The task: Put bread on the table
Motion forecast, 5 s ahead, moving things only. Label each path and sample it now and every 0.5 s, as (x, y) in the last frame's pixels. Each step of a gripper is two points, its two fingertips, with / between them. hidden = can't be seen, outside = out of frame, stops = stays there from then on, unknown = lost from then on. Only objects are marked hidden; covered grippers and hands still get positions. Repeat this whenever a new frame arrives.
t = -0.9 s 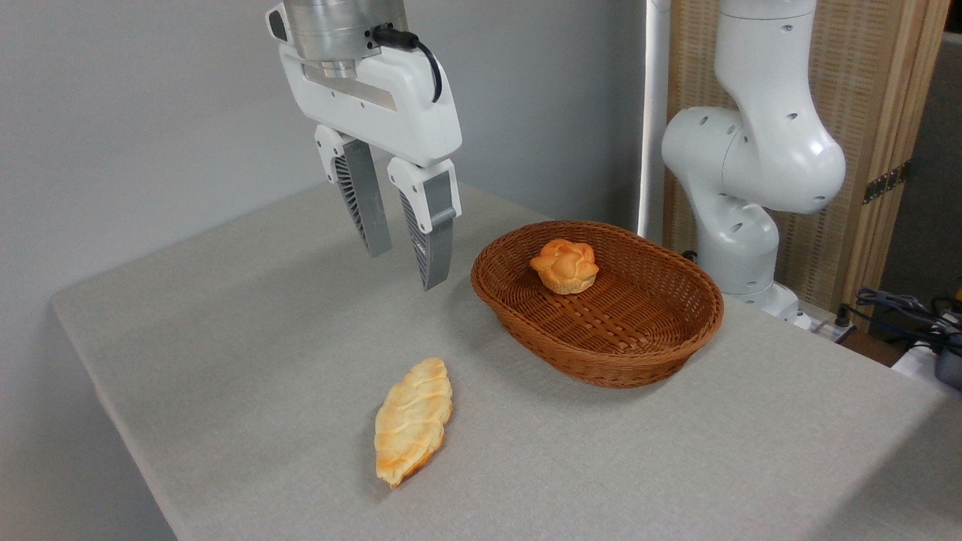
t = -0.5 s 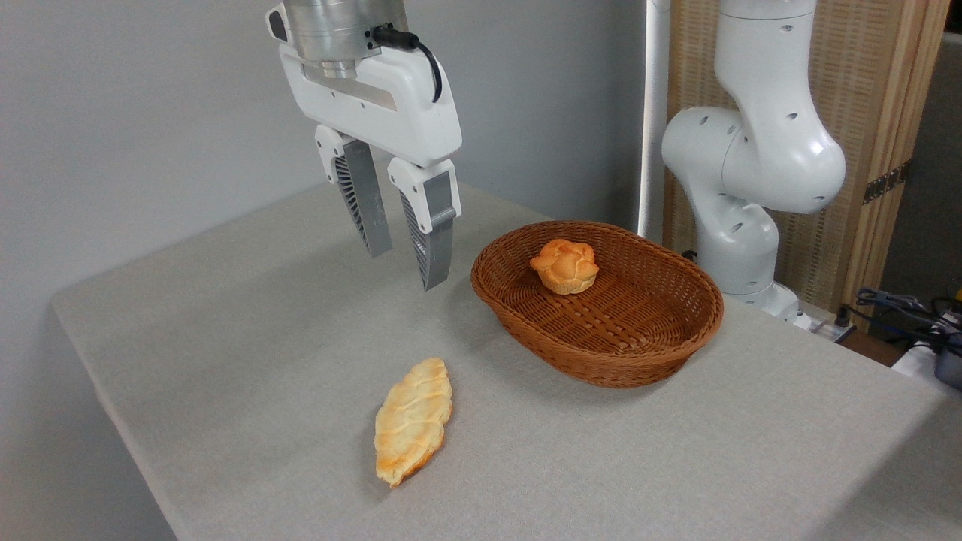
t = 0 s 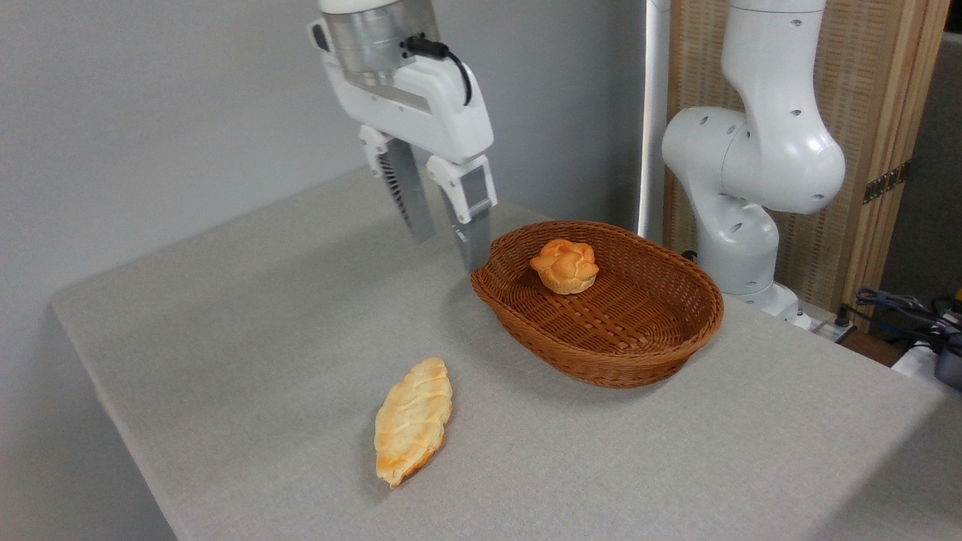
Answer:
round golden bread roll: (565, 266) (565, 266) (565, 266) (565, 266) (564, 267) (530, 273) (446, 285) (387, 310) (369, 361) (367, 373) (367, 373)
robot gripper: (424, 239)/(476, 269) (466, 246)/(510, 273) (509, 253)/(544, 277) (552, 260)/(577, 281) (558, 265)/(573, 277) (529, 271)/(535, 279) (444, 279)/(448, 288) (386, 292)/(389, 304) (370, 300)/(375, 320) (356, 252)/(390, 284) (360, 243)/(409, 277)

